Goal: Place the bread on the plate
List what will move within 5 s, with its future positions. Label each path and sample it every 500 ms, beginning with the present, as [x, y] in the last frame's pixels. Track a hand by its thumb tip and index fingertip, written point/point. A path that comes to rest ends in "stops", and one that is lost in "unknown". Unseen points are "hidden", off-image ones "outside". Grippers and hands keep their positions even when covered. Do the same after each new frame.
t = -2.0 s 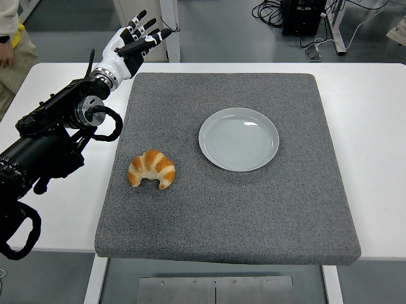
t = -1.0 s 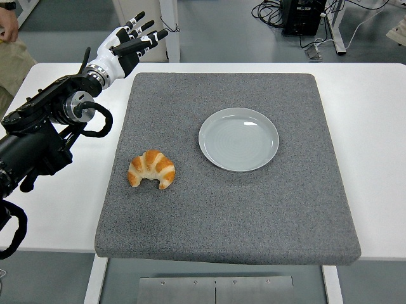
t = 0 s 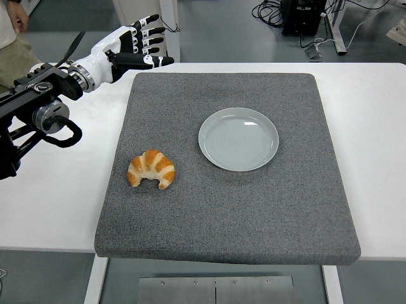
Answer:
croissant: [152, 168] [152, 168] [152, 168] [152, 168] [152, 168] [152, 168] [152, 168] [152, 168] [152, 168] [153, 163] [147, 143]
black and white robot hand: [174, 61]/[159, 16] [165, 93]/[160, 34] [148, 120]/[154, 57] [127, 147]/[143, 85] [125, 168]/[148, 109] [145, 178]/[166, 120] [152, 185]/[173, 129] [151, 185]/[171, 131] [151, 184]/[169, 134] [154, 176]/[169, 147] [149, 155]/[163, 132]
human hand: [17, 33]/[23, 31] [25, 27]/[27, 19] [20, 21]/[25, 17] [32, 28]/[37, 29] [35, 40]/[44, 43] [32, 53]/[38, 52] stops

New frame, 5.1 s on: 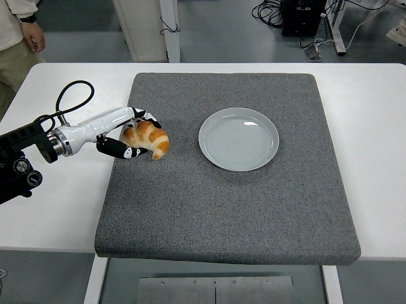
croissant: [145, 138] [135, 94] [143, 66] [161, 47] [190, 42] [228, 42] [251, 61] [260, 88] [254, 105] [254, 126] [243, 133]
black and white robot hand: [148, 150]/[161, 127] [138, 107]/[151, 82] [146, 80]/[161, 54] [164, 63]/[180, 34] [192, 58]/[210, 29] [229, 58]/[250, 30] [250, 76]/[272, 50] [259, 101]/[280, 80] [253, 117]/[273, 98] [252, 136]/[271, 118] [243, 143]/[260, 125]
human hand: [34, 52]/[40, 51] [34, 51]/[40, 51] outside outside [36, 50]/[41, 49] [36, 50]/[41, 49] [36, 51]/[42, 51] [36, 51]/[42, 51] [36, 51]/[42, 51] [35, 52]/[41, 52] [29, 58]/[35, 58]

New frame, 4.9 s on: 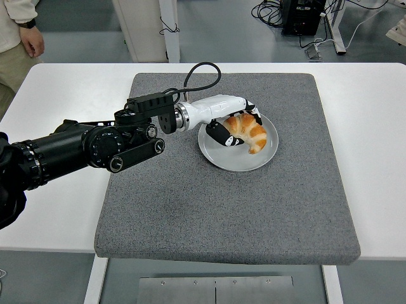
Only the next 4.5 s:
croissant: [245, 132] [237, 138] stops
black and white robot hand: [244, 142]/[262, 124] [237, 147]/[253, 129] [238, 152]/[255, 134] [238, 152]/[253, 134] [235, 158]/[260, 113] [236, 139]/[262, 85] [240, 98]/[255, 34] [216, 42]/[202, 4] [180, 34]/[159, 0] [154, 36]/[128, 1]
human hand: [31, 56]/[37, 56] [18, 67]/[24, 67] [21, 66]/[27, 66] [23, 61]/[29, 62] [25, 59]/[31, 59] [27, 58]/[33, 58] [31, 55]/[37, 55] stops

